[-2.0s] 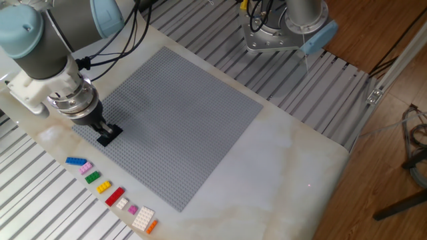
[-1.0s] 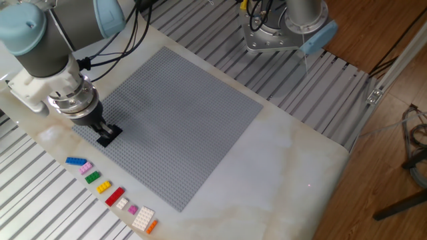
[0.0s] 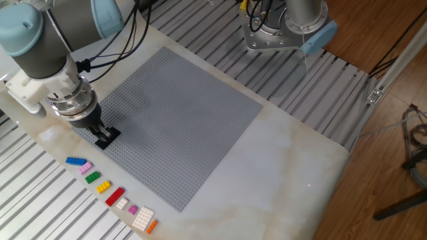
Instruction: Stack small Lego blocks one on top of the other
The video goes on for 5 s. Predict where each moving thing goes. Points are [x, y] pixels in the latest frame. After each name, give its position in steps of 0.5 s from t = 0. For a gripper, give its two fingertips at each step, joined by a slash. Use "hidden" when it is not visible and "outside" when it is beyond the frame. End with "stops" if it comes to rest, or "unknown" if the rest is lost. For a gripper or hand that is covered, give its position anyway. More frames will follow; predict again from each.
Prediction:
gripper: [105, 140]/[105, 140] [107, 140]/[107, 140] [109, 140]/[108, 140] [108, 142]/[108, 142] [110, 137]/[109, 137] [110, 135]/[110, 135] [110, 138]/[109, 138] [111, 135]/[110, 135] [109, 130]/[109, 130] [99, 123]/[99, 122] [87, 119]/[86, 119]

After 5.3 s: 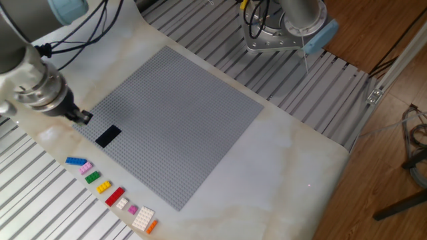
gripper: [82, 122]/[82, 122] [70, 143]/[70, 143] [64, 150]/[64, 149] [56, 157]/[56, 157] [57, 163]/[57, 162] [48, 170]/[48, 170] [45, 176]/[44, 170] [47, 176]/[47, 165] [54, 173]/[54, 161] [62, 170]/[61, 156] [63, 168]/[62, 153]

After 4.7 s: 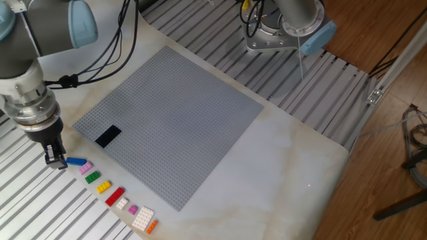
gripper: [63, 168]/[62, 154] [65, 169]/[63, 155] [68, 170]/[66, 156] [70, 169]/[68, 155] [73, 166]/[71, 151] [74, 166]/[73, 152] [75, 167]/[73, 153] [74, 167]/[72, 154] [74, 168]/[73, 155] [75, 164]/[74, 161] [76, 160]/[76, 160]

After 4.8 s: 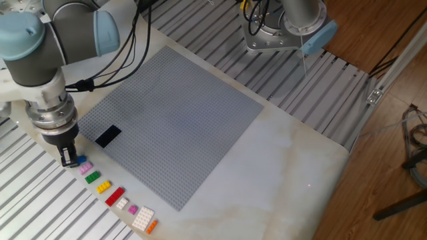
blue Lego brick: [76, 161] [75, 159] [72, 153] [77, 146] [86, 142] [95, 139] [104, 136] stops
gripper: [75, 162]/[75, 161] [76, 160]/[76, 160] [69, 158]/[69, 158] [72, 149]/[72, 149] [87, 143]/[87, 142] [98, 140]/[98, 139] [106, 138]/[105, 138] [107, 137]/[107, 137] [106, 137]/[106, 137] [106, 139]/[106, 139] [106, 142]/[106, 141]

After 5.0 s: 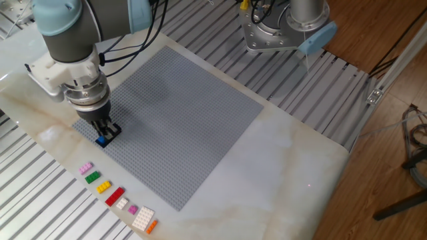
large white Lego plate: [143, 218] [143, 218] [143, 218] [143, 218] [143, 218] [143, 218] [143, 218] [143, 218] [143, 218] [142, 219] [137, 224]
gripper: [106, 142]/[106, 142] [106, 144]/[106, 144] [104, 147]/[104, 147] [105, 146]/[104, 145] [106, 147]/[104, 145] [107, 140]/[106, 139] [107, 136]/[107, 136] [110, 132]/[110, 132] [107, 137]/[107, 136] [104, 141]/[104, 140] [103, 148]/[102, 147]

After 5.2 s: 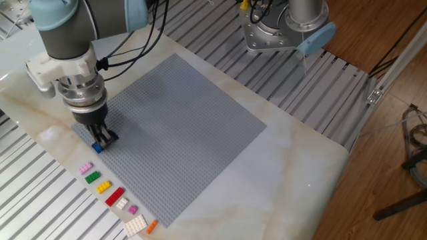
gripper: [105, 149]/[104, 148] [103, 148]/[102, 148] [93, 143]/[92, 143] [93, 144]/[93, 144] [95, 142]/[95, 142] [99, 142]/[98, 141] [103, 144]/[100, 141] [106, 147]/[99, 140] stops

